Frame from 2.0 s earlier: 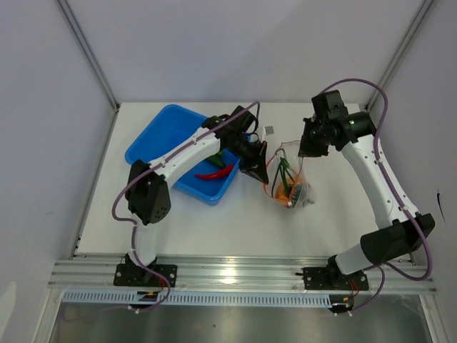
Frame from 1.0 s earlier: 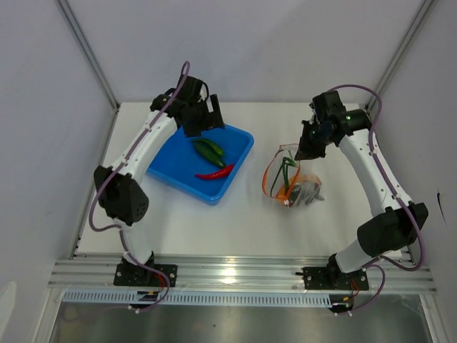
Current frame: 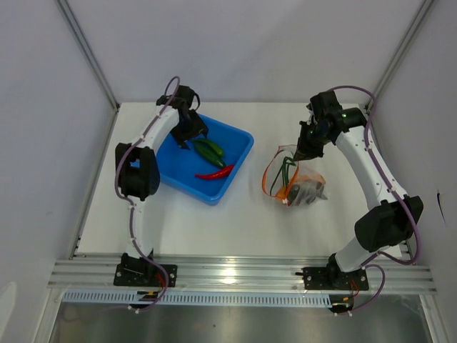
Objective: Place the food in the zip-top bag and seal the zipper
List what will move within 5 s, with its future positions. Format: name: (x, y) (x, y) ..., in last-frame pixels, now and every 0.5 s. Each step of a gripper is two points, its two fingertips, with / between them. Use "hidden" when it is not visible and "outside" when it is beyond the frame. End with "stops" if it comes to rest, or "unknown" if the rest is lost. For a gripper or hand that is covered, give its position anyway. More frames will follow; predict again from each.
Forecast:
green cucumber: (210, 155) (210, 155) (210, 155) (209, 156) (205, 163) (206, 167) (211, 167) (205, 166) stops
red chili pepper: (216, 174) (216, 174) (216, 174) (216, 174) (220, 178) stops
robot's left gripper: (190, 149)/(205, 139) (188, 147)/(202, 137) (191, 151)/(203, 142) (197, 148)/(202, 145) (197, 149)/(201, 146) (192, 140)/(192, 140) (194, 131)/(205, 123) (205, 147)/(225, 145) (199, 147)/(215, 148) (200, 156)/(214, 158) (204, 156)/(213, 158)

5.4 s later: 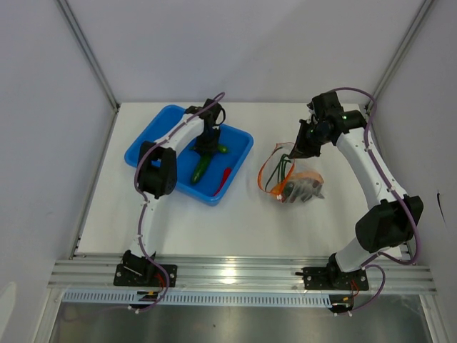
clear zip-top bag with orange zipper: (290, 175) (281, 173) (267, 169) (259, 169) (258, 172) (259, 171) (260, 169) stops
green cucumber: (202, 166) (209, 138) (237, 127) (257, 130) (264, 133) (263, 143) (258, 154) (255, 164) stops
robot's left gripper: (204, 156)/(212, 158) (207, 128)/(216, 128) (239, 98)/(245, 98) (260, 119)/(262, 124) (272, 118)/(272, 126) (272, 122)/(274, 136) (267, 121)/(270, 135) (254, 108)/(263, 117) (244, 144)/(258, 149) (250, 150)/(264, 155) (255, 153)/(269, 157)
robot's right gripper: (291, 157)/(291, 157) (289, 153)/(289, 153) (274, 150)/(274, 150) (268, 148)/(268, 148) (268, 149)/(268, 149) (267, 147)/(267, 147) (268, 145)/(268, 145) stops

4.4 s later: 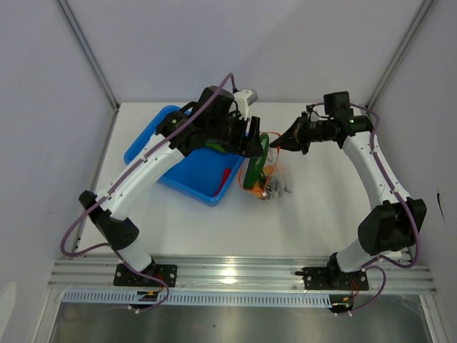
clear zip-top bag with orange zipper: (263, 169) (263, 169) (263, 171) (262, 169) (262, 165) (259, 166) (263, 161) (267, 158) (262, 159) (264, 165) (265, 165)
green cucumber: (256, 161) (256, 162) (253, 162) (252, 158) (261, 137) (273, 144) (269, 145) (263, 151) (263, 160) (267, 166) (269, 168)
robot's left gripper: (248, 149)/(263, 154) (254, 154)/(268, 158) (257, 151)/(269, 155) (254, 148)/(264, 153) (267, 127)/(274, 136) (279, 135)/(281, 145) (275, 137)/(276, 148) (269, 136)/(272, 150) (260, 129)/(265, 146) (235, 97)/(243, 108) (232, 96)/(242, 97)
robot's right gripper: (271, 145)/(271, 145) (271, 146)/(271, 146) (271, 146)/(271, 146) (271, 146)/(271, 146) (271, 141)/(271, 141) (270, 139)/(270, 139) (270, 134)/(270, 134) (271, 131)/(271, 131) (270, 132)/(270, 132) (271, 141)/(271, 141) (274, 143)/(274, 143)

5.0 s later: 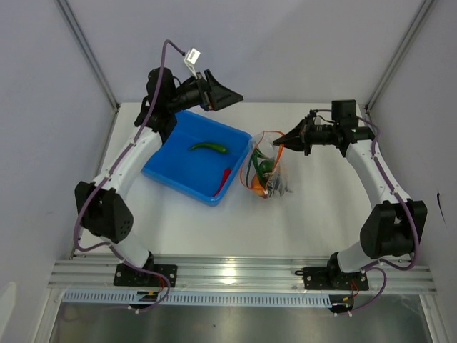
clear zip-top bag with orange zipper: (265, 165) (271, 163) (266, 162) (269, 163) (271, 163) (272, 163) (274, 163) (280, 162) (278, 161) (271, 162) (269, 164)
green cucumber: (268, 168) (273, 164) (270, 164) (272, 165) (273, 165) (275, 164) (277, 164) (281, 163) (281, 162) (274, 164) (272, 165)
green chili pepper: (210, 146) (210, 146) (210, 146) (210, 146) (210, 146) (210, 146) (211, 148) (211, 151) (206, 127) (236, 119) (259, 126)
robot's left gripper: (232, 96)/(242, 97) (212, 104)/(227, 97) (196, 124)/(207, 108) (189, 143)/(194, 131) (188, 147)/(192, 135) (199, 154)/(204, 141) (209, 152)/(212, 144) (211, 151)/(212, 149) (205, 128)/(206, 126) (232, 104)/(234, 104) (261, 139)/(262, 141)
robot's right gripper: (274, 143)/(274, 143) (277, 140)/(277, 140) (277, 140)/(277, 140) (279, 142)/(279, 142) (279, 142)/(279, 142) (281, 141)/(281, 141) (283, 141)/(283, 141) (287, 140)/(287, 140) (288, 140)/(288, 140) (284, 140)/(284, 140) (277, 142)/(277, 142)

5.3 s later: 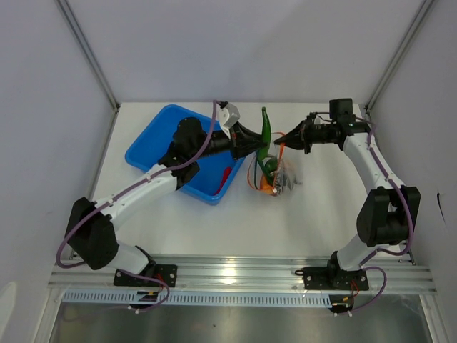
clear zip-top bag with orange zipper: (271, 166) (258, 166) (265, 166) (270, 164) (272, 163) (272, 161) (265, 160) (269, 158) (269, 150) (280, 157) (290, 165)
green cucumber: (273, 166) (260, 169) (265, 167) (271, 166) (275, 164) (275, 162) (268, 160) (271, 158) (269, 158) (282, 162) (295, 165)
green chili pepper: (265, 136) (269, 139) (267, 143) (259, 148) (255, 153) (259, 156) (256, 150) (258, 150) (268, 144) (281, 148) (289, 154)
robot's left gripper: (266, 140)/(267, 142) (269, 145)/(270, 147) (268, 149)/(268, 152) (257, 130)/(269, 154) (240, 117)/(257, 137) (217, 122)/(235, 135) (220, 158)/(236, 160) (232, 159)/(244, 159) (255, 151)/(255, 151) (262, 160)/(262, 160) (213, 140)/(234, 140)
robot's right gripper: (274, 143)/(274, 143) (269, 143)/(269, 143) (270, 142)/(270, 142) (270, 140)/(270, 140) (270, 140)/(270, 140) (273, 137)/(273, 137) (275, 135)/(275, 135) (274, 135)/(274, 135) (278, 136)/(278, 136) (295, 131)/(295, 131) (299, 147)/(299, 147)

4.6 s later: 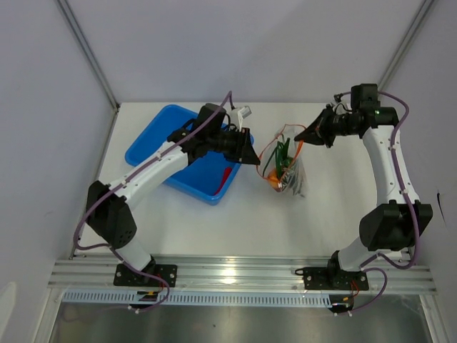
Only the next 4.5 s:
clear zip-top bag with orange zipper: (283, 161) (293, 167) (301, 171) (302, 169) (299, 166) (296, 166) (293, 164) (292, 162) (287, 161) (283, 161)
green cucumber: (287, 164) (298, 165) (306, 165) (309, 163) (308, 161) (304, 161) (303, 160) (302, 159) (296, 159) (291, 158)
green chili pepper: (285, 151) (290, 156) (294, 158) (296, 159) (296, 160) (292, 160) (290, 158) (288, 157) (283, 156) (279, 155)
red chili pepper: (224, 179) (224, 179) (224, 179) (227, 180) (229, 184) (222, 183) (216, 181) (213, 177) (213, 172) (214, 167)
robot's left gripper: (255, 161)/(259, 162) (202, 145)/(224, 148) (202, 166)/(217, 175) (219, 168)/(235, 172) (217, 177)/(234, 180) (218, 177)/(224, 179) (218, 177)/(223, 178) (215, 172)/(220, 173) (213, 164)/(218, 166) (218, 161)/(223, 162)
robot's right gripper: (296, 139)/(296, 139) (298, 149)/(298, 149) (298, 152)/(298, 152) (295, 153)/(295, 153) (287, 150)/(287, 150) (286, 148)/(286, 148) (284, 145)/(284, 145) (283, 143)/(283, 143) (279, 140)/(279, 140) (277, 142)/(277, 142)

